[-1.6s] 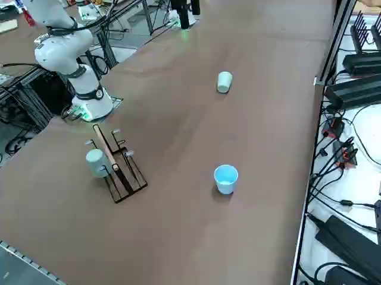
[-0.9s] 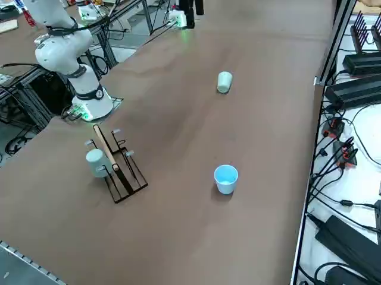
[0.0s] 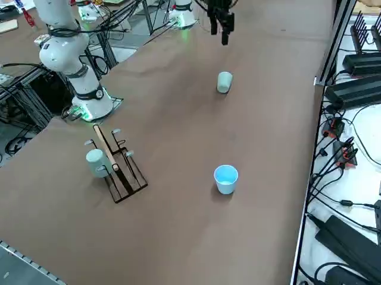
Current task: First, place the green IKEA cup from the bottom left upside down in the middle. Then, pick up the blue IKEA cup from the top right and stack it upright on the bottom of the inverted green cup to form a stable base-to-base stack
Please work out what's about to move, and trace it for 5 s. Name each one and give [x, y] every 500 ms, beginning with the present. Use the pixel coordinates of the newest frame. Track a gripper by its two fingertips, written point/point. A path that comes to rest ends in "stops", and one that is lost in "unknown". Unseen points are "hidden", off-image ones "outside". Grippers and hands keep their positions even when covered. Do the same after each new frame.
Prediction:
gripper: [225, 44]/[214, 34] [238, 53]/[221, 48] [239, 70]/[222, 66] [238, 83]/[220, 80] [236, 85]/[219, 82] [233, 87]/[216, 84] [231, 88]/[214, 86] [231, 88]/[215, 86] [231, 88]/[216, 86] [236, 85]/[220, 83] [234, 87]/[217, 84]

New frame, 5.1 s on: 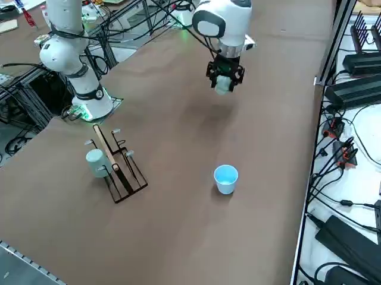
pale green plastic cup: [223, 84] [209, 92] [195, 100] [184, 107] [182, 114] [181, 120] [183, 120] stops
gripper: [230, 91]/[213, 87] [213, 106]/[195, 97] [190, 105]/[178, 94] [183, 112]/[174, 102] [179, 119]/[172, 110] [182, 122]/[173, 112] [183, 121]/[175, 111] [184, 101]/[176, 92] [190, 82]/[185, 74] [203, 98]/[202, 86] [214, 141]/[211, 124]

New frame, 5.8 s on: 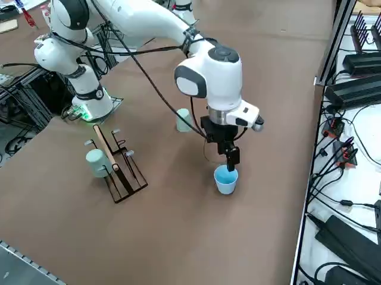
blue plastic cup: [226, 179] [226, 179] [222, 166] [215, 140] [207, 114] [200, 101] [193, 101] [186, 100] [183, 101] stops
gripper: [231, 169]/[221, 152] [226, 176]/[220, 166] [225, 171]/[225, 170] [220, 144]/[220, 143] [210, 105]/[210, 105] [199, 92]/[199, 91] [190, 94]/[191, 94] [188, 94]/[188, 94] [187, 95]/[187, 95] [185, 97]/[185, 97] [184, 97]/[184, 97]

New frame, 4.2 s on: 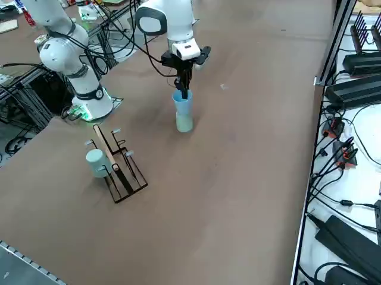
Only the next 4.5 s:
gripper: [186, 97]/[186, 96] [184, 97]/[185, 97] [184, 98]/[184, 97] [184, 98]/[184, 97] [182, 100]/[185, 97] [180, 102]/[187, 90] [183, 95]/[191, 83] [191, 76]/[200, 64] [197, 60]/[207, 48] [195, 45]/[206, 31]

